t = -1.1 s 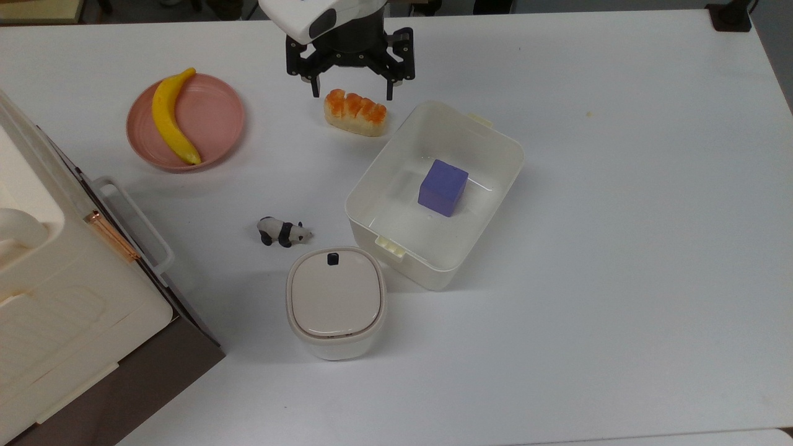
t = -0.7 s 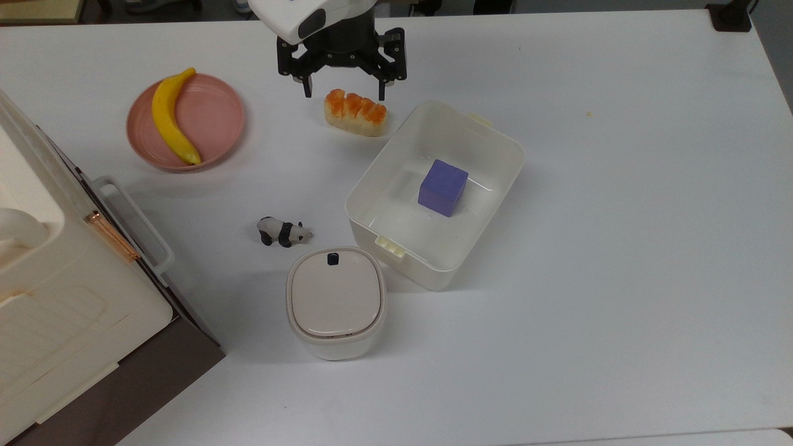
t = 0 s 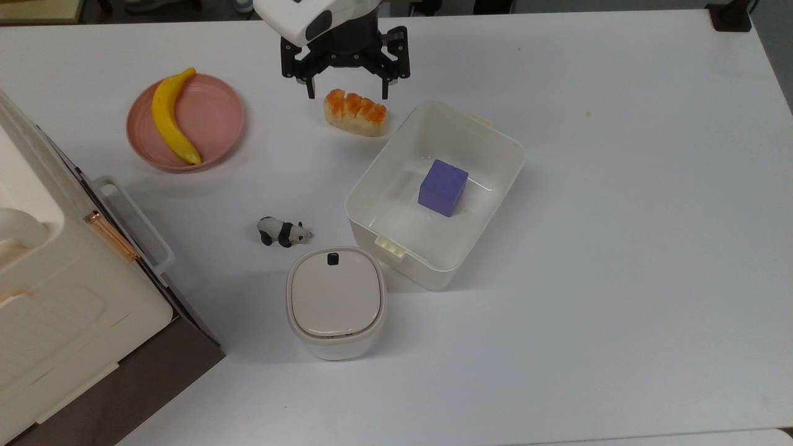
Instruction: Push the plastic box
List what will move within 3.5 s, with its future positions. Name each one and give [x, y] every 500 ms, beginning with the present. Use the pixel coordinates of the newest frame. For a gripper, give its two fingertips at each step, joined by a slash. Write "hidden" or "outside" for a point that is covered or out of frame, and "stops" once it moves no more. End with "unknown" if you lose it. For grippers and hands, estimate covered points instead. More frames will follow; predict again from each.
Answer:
translucent plastic box: [434, 195] [434, 195] [434, 195] [434, 195] [448, 199] [472, 208] [483, 213] [483, 213]
purple cube: [442, 187] [442, 187] [442, 187] [442, 187] [455, 191] [477, 200] [488, 204] [488, 204]
gripper: [315, 94]/[381, 94] [315, 93]/[380, 90] [304, 100]/[358, 71] [328, 148]/[363, 108] [366, 189]/[394, 149] [398, 191]/[428, 153] [390, 184]/[424, 148] [300, 109]/[363, 97]

